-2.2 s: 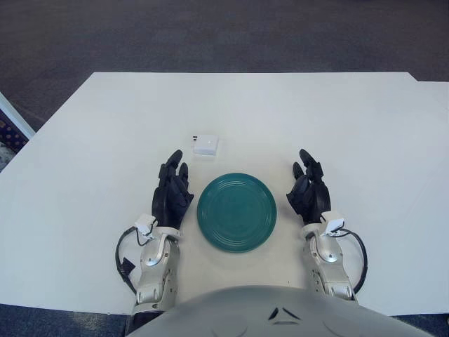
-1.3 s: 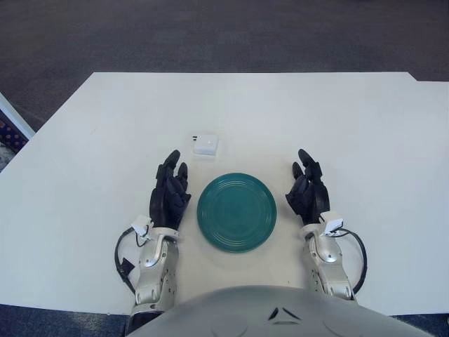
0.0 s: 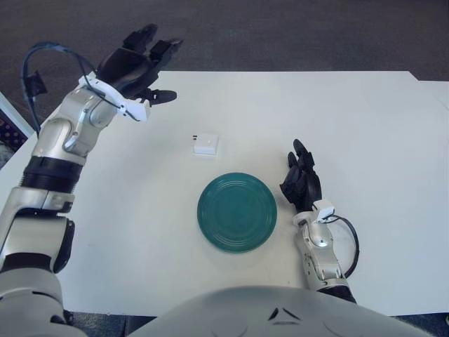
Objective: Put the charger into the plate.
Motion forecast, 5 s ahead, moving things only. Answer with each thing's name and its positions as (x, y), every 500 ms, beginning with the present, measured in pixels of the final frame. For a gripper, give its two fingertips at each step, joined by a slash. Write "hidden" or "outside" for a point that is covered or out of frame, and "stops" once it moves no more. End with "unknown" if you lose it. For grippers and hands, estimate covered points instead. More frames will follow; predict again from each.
left robot gripper: (175, 95)/(181, 41) (185, 128)/(206, 85) (188, 160)/(224, 124) (186, 171)/(221, 138) (191, 164)/(222, 129) (196, 157)/(222, 120) (199, 152)/(219, 115) (201, 148)/(217, 112) (202, 148)/(215, 114) (202, 150)/(214, 118) (202, 152)/(213, 123)

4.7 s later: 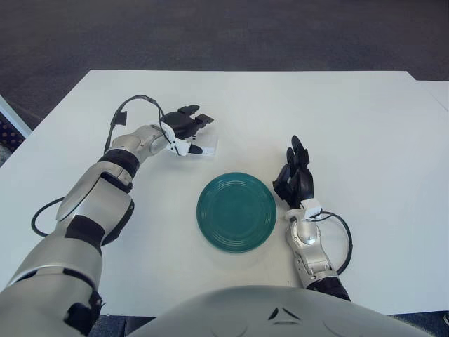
white charger: (206, 145) (206, 145) (206, 145) (206, 145) (208, 145) (211, 145) (213, 145) (215, 145) (216, 145) stops
left robot gripper: (202, 151)/(213, 120) (201, 153)/(212, 125) (203, 153)/(213, 128) (205, 155)/(213, 131) (209, 157)/(215, 132) (212, 158)/(217, 133) (214, 158)/(219, 133) (217, 158)/(221, 133) (217, 158)/(223, 133) (217, 159)/(224, 133) (218, 159)/(227, 133)
right robot gripper: (274, 183)/(294, 136) (273, 183)/(293, 136) (273, 183)/(293, 136) (273, 183)/(293, 136) (273, 185)/(291, 137) (275, 186)/(292, 138) (280, 186)/(296, 138) (285, 185)/(299, 138) (289, 185)/(302, 138) (291, 185)/(304, 138) (292, 182)/(306, 136)

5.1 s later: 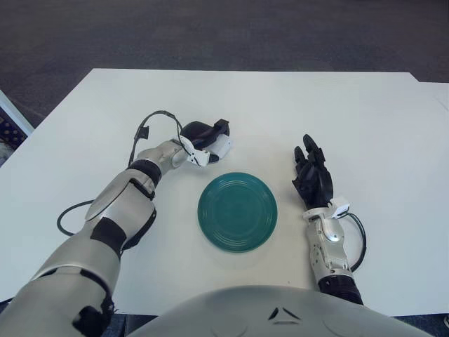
white charger: (220, 145) (225, 118) (232, 125) (234, 151) (235, 183) (233, 204) (235, 218) (236, 218) (239, 220) (245, 216) (246, 210)
left robot gripper: (218, 159)/(228, 133) (224, 136)/(239, 104) (228, 143)/(249, 110) (228, 169)/(255, 140) (227, 199)/(259, 173) (224, 220)/(257, 196) (224, 233)/(255, 210) (224, 232)/(255, 210) (227, 234)/(257, 210) (231, 235)/(264, 203) (224, 241)/(266, 199)
right robot gripper: (293, 181)/(306, 136) (293, 178)/(305, 133) (292, 175)/(303, 130) stops

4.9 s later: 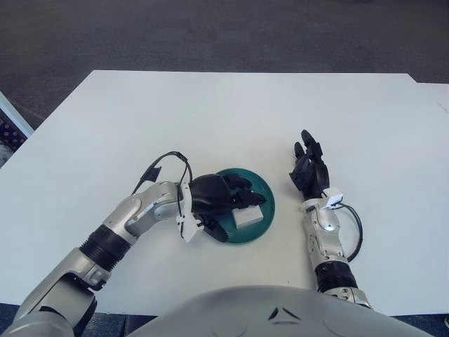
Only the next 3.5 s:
left robot gripper: (225, 240)/(266, 200) (221, 244)/(269, 195) (220, 243)/(269, 192) (212, 201)/(237, 143) (205, 159)/(206, 94) (187, 164)/(172, 113) (185, 171)/(168, 133) (194, 175)/(177, 132)

